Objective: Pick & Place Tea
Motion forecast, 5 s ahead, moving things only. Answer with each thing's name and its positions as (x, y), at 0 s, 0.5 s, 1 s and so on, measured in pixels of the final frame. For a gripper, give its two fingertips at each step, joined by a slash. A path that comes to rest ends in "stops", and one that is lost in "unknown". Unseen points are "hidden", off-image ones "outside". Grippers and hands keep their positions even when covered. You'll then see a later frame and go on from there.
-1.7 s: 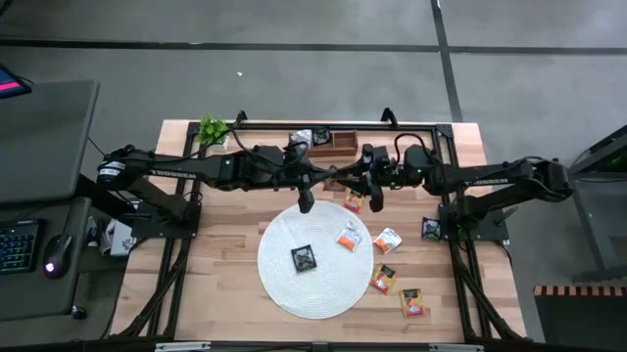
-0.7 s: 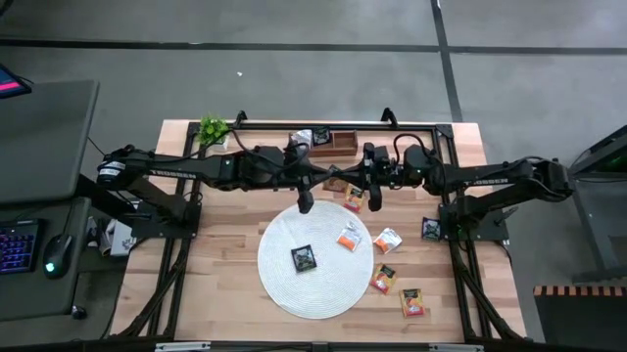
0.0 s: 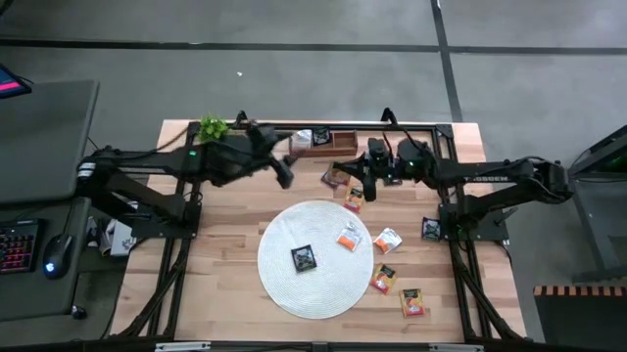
yellow and red tea packet: (340, 174) (341, 158) (341, 142) (342, 129) (342, 130) (343, 132) stops
robot's left gripper: (290, 132)/(302, 148) (274, 140)/(284, 156) (271, 143)/(281, 159) (267, 145)/(276, 160) (266, 145)/(274, 161) (265, 145)/(274, 160) (265, 145)/(274, 160) (265, 145)/(274, 160) (265, 146)/(274, 161) (264, 146)/(272, 161) (239, 140)/(248, 156)
robot's right gripper: (338, 166)/(338, 166) (349, 122)/(349, 122) (340, 117)/(340, 117) (338, 123)/(338, 123) (342, 123)/(342, 123) (339, 124)/(339, 124) (339, 124)/(339, 124) (338, 124)/(339, 123) (339, 123)/(341, 119) (349, 113)/(352, 109) (362, 129)/(365, 124)

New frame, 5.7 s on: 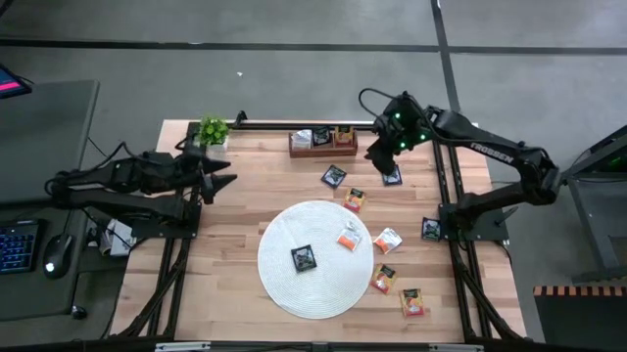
robot's left gripper: (232, 165)/(238, 176) (247, 187)/(250, 200) (254, 195)/(256, 209) (265, 204)/(266, 218) (273, 217)/(274, 231) (286, 224)/(286, 238) (287, 230)/(288, 243) (287, 230)/(287, 243) (287, 230)/(287, 243) (287, 234)/(287, 246) (291, 246)/(294, 255)
robot's right gripper: (364, 158)/(367, 152) (357, 186)/(359, 180) (353, 208)/(353, 207) (329, 226)/(329, 226) (318, 257)/(318, 257) (306, 269)/(306, 269) (305, 271)/(305, 271) (307, 264)/(307, 264) (314, 262)/(314, 262) stops

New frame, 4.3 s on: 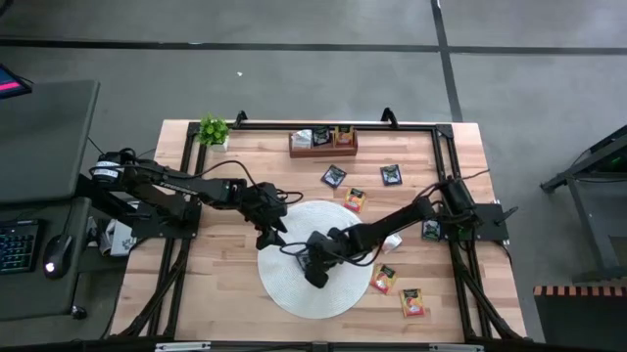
robot's left gripper: (286, 233)/(286, 246) (289, 241)/(291, 252) (292, 249)/(296, 257) (296, 247)/(300, 255) (292, 248)/(297, 256) (295, 249)/(300, 256) stops

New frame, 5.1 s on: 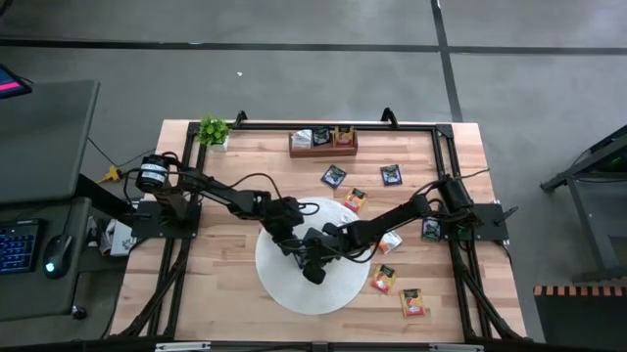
black tea packet: (305, 255) (311, 243) (316, 224) (316, 175) (306, 138) (307, 129) (303, 124) (303, 126) (303, 127) (308, 128) (320, 128)
robot's left gripper: (298, 252)/(298, 253) (299, 250)/(299, 250) (313, 229)/(313, 229) (308, 175)/(308, 175) (301, 145)/(301, 145) (303, 135)/(303, 135) (301, 131)/(301, 131) (301, 132)/(301, 132) (302, 133)/(302, 133) (307, 137)/(309, 141) (316, 168)/(319, 177)
robot's right gripper: (308, 257)/(308, 257) (305, 256)/(305, 256) (322, 230)/(322, 230) (332, 203)/(332, 203) (345, 164)/(345, 164) (335, 142)/(336, 134) (313, 141)/(314, 131) (311, 138)/(312, 132) (313, 134)/(313, 134) (319, 132)/(319, 132) (329, 137)/(329, 137)

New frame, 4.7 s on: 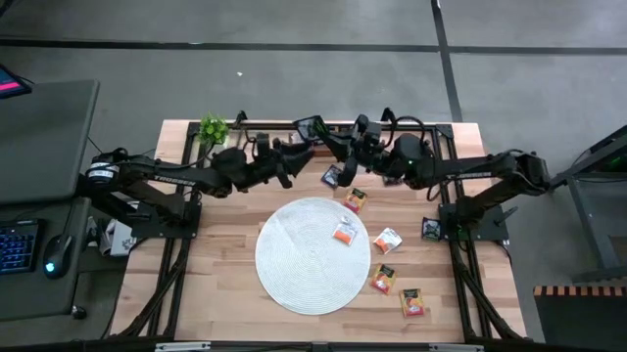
black tea packet: (312, 128) (326, 128) (340, 128) (336, 130) (328, 133) (323, 134) stops
robot's left gripper: (312, 144)/(315, 152) (312, 177)/(314, 187) (298, 178)/(299, 189) (296, 181)/(297, 192) (296, 183)/(297, 194) (296, 183)/(297, 194) (295, 184)/(297, 194) (295, 184)/(297, 194) (295, 184)/(297, 194) (295, 180)/(298, 189) (300, 177)/(305, 186)
robot's right gripper: (321, 131)/(321, 131) (335, 140)/(335, 140) (348, 128)/(348, 128) (331, 126)/(331, 126) (324, 128)/(324, 128) (324, 134)/(324, 134) (324, 136)/(324, 136) (324, 136)/(325, 135) (324, 135)/(326, 130) (329, 128)/(331, 123) (338, 153)/(338, 153)

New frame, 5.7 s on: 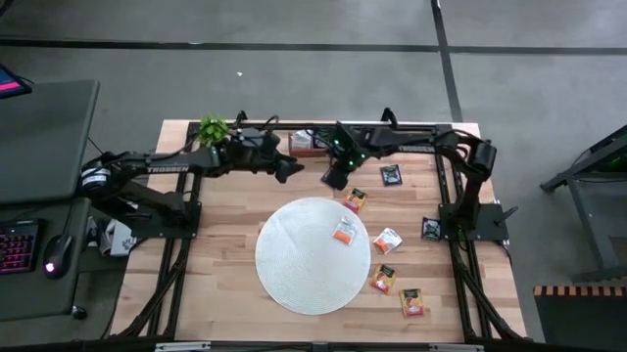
black tea packet: (334, 176) (334, 176) (334, 176) (334, 176) (334, 176) (332, 179) (327, 185) (325, 188) (323, 191) stops
robot's left gripper: (297, 161)/(304, 167) (298, 160)/(304, 166) (310, 169)/(317, 174) (312, 171)/(319, 175) (312, 172)/(319, 176) (312, 172)/(319, 176) (310, 178)/(316, 182) (306, 194)/(315, 194) (314, 191)/(324, 191) stops
robot's right gripper: (334, 173)/(334, 173) (336, 177)/(336, 177) (340, 180)/(340, 180) (340, 185)/(340, 185) (335, 185)/(335, 185) (334, 179)/(335, 179) (334, 193)/(334, 193) (333, 196)/(333, 196) stops

